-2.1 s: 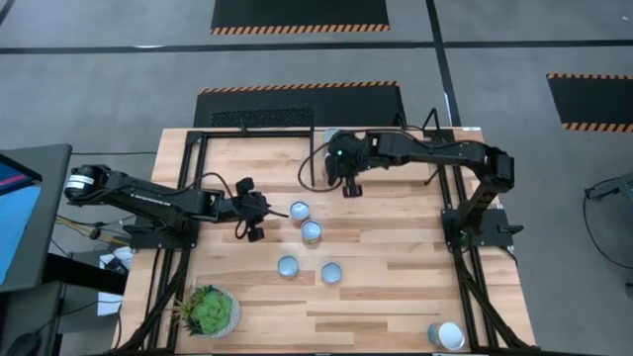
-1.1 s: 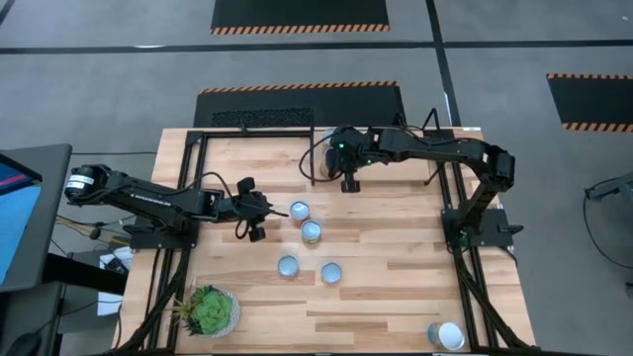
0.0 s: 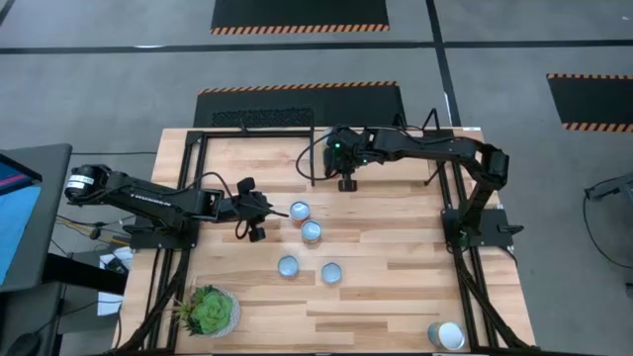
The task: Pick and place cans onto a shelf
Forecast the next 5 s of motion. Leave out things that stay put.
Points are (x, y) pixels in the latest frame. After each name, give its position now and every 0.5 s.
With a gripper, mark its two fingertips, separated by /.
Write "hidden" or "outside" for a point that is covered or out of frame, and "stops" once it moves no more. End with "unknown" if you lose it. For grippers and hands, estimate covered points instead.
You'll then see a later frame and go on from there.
tall teal-label can: (446, 335) (446, 335) (446, 335) (446, 335) (446, 335) (444, 334) (443, 332) (441, 330) (410, 301) (375, 249) (356, 200)
robot's right gripper: (332, 167)/(331, 164) (328, 166)/(328, 162) (358, 186)/(358, 182) (409, 237)/(410, 233) (436, 285)/(439, 282) (450, 344)/(453, 340) (454, 345)/(456, 341) (442, 326)/(444, 322) (411, 292)/(413, 289) (379, 244)/(381, 240) (359, 197)/(360, 193)

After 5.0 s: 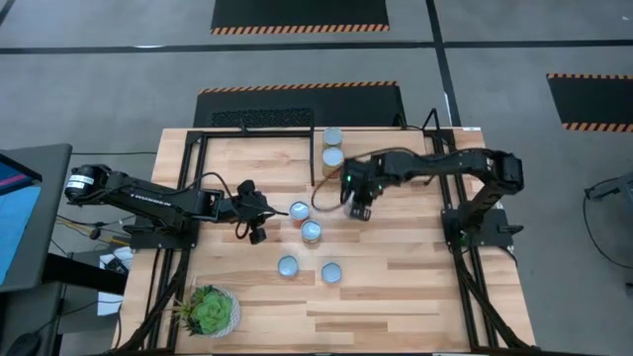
tall teal-label can: (356, 200) (358, 196) (360, 194) (360, 193) (361, 193) (360, 192) (361, 192) (360, 193) (359, 193) (359, 187) (358, 174)
robot's right gripper: (359, 197)/(360, 193) (354, 189)/(355, 186) (367, 183)/(367, 179) (372, 165)/(373, 162) (360, 180)/(359, 176) (361, 184)/(360, 177) (362, 178)/(362, 170) (361, 180)/(360, 173) (362, 180)/(362, 179) (362, 186)/(362, 186) (358, 166)/(358, 166)

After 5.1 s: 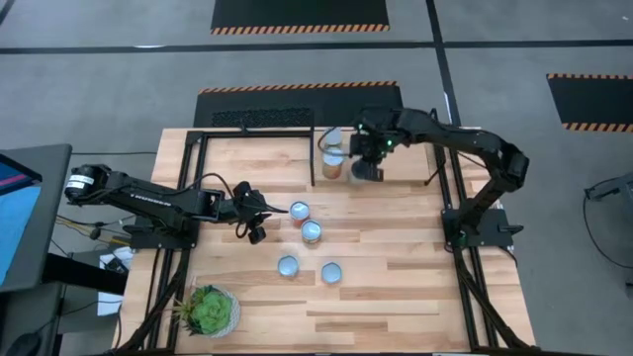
tall teal-label can: (358, 172) (355, 169) (354, 171) (355, 166) (356, 161) (356, 159) (356, 160) (356, 161) (355, 161) (356, 154) (355, 148)
robot's right gripper: (360, 160)/(360, 159) (358, 153)/(358, 153) (357, 153)/(357, 152) (356, 148)/(356, 147) (356, 147)/(357, 145) (356, 148)/(357, 144) (358, 145)/(358, 142) (369, 164)/(370, 161) (361, 174)/(361, 170) (357, 161)/(357, 158) (354, 154)/(354, 151)

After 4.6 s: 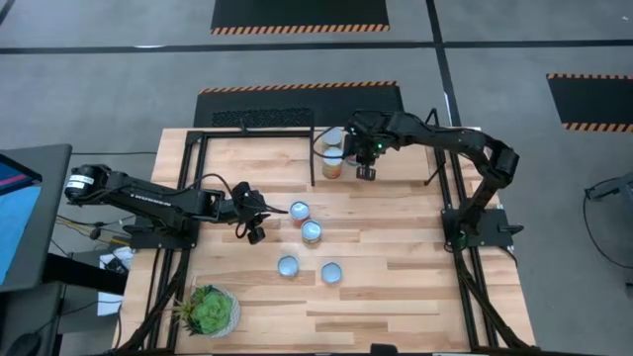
small red-label can: (300, 213) (300, 213) (300, 213) (300, 213) (300, 213) (322, 209) (327, 209) (327, 209) (327, 209) (327, 209) hidden
small yellow-label can: (311, 232) (311, 232) (311, 232) (311, 232) (311, 232) (311, 232) (327, 233) (343, 233) stops
short silver-top can: (288, 267) (288, 267) (288, 267) (288, 267) (288, 267) (288, 267) (288, 267) (290, 267) (304, 264) (317, 262) (328, 258)
robot's left gripper: (268, 211)/(270, 214) (268, 211)/(270, 214) (268, 211)/(270, 214) (270, 210)/(271, 213) (278, 215)/(279, 217) (291, 228)/(291, 230) (296, 230)/(296, 231) (264, 264)/(264, 265) (295, 263)/(295, 263) (298, 272)/(298, 272) (327, 250)/(327, 250)
robot's right gripper: (356, 160)/(357, 156) (353, 153)/(354, 150) (351, 150)/(352, 147) (376, 201)/(376, 197) (393, 239)/(393, 235) (401, 241)/(400, 237) (401, 240)/(400, 236) (400, 238)/(399, 234) (400, 238)/(400, 234) (403, 241)/(403, 237) (405, 241)/(405, 237)

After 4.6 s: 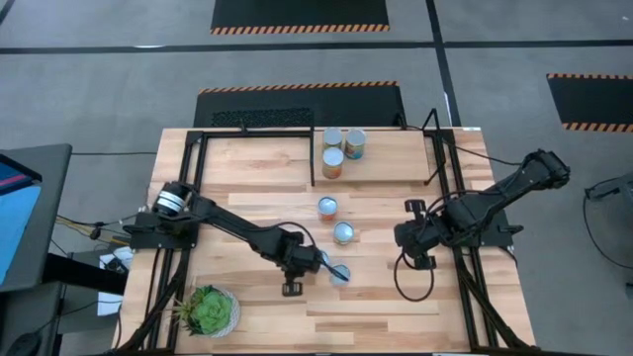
small red-label can: (327, 209) hidden hidden hidden (328, 209) (349, 206) (356, 205) stops
small yellow-label can: (343, 233) (347, 231) (350, 228) (354, 225) (362, 222) stops
short silver-top can: (319, 261) (331, 257) (342, 252) (353, 248) stops
robot's left gripper: (301, 272)/(301, 272) (321, 249)/(321, 249) (312, 220)/(312, 220) (348, 221)/(348, 221) (311, 216)/(311, 216) (335, 211)/(335, 211) (289, 215)/(289, 215) (275, 213)/(275, 213) (279, 204)/(279, 204) stops
robot's right gripper: (404, 242)/(404, 237) (406, 241)/(405, 237) (406, 242)/(405, 238) (405, 241)/(404, 237) (405, 241)/(404, 236) (405, 241)/(404, 237) (382, 209)/(384, 205) (366, 197)/(367, 193) (358, 194)/(358, 190) (350, 199)/(349, 189) (352, 201)/(350, 190)

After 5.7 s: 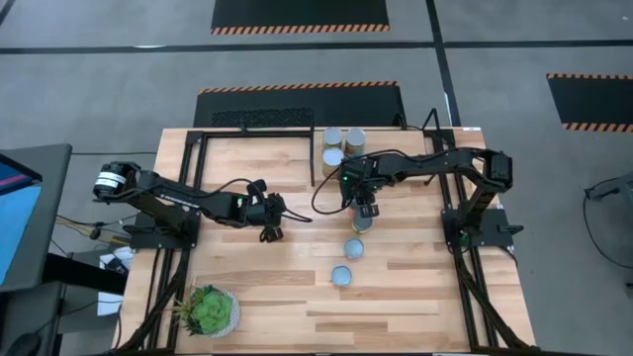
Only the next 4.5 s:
small red-label can: (358, 205) (358, 206) (358, 206) (358, 206) (357, 201) (358, 195) (371, 179) (384, 161) (388, 147) (381, 146)
robot's right gripper: (356, 198)/(355, 189) (356, 196)/(356, 194) (356, 195)/(356, 195) (356, 196)/(356, 196) (355, 192)/(355, 191) (355, 183)/(355, 182) (371, 166)/(371, 166) (386, 149)/(386, 148) (396, 136)/(396, 135) (384, 134)/(384, 134)

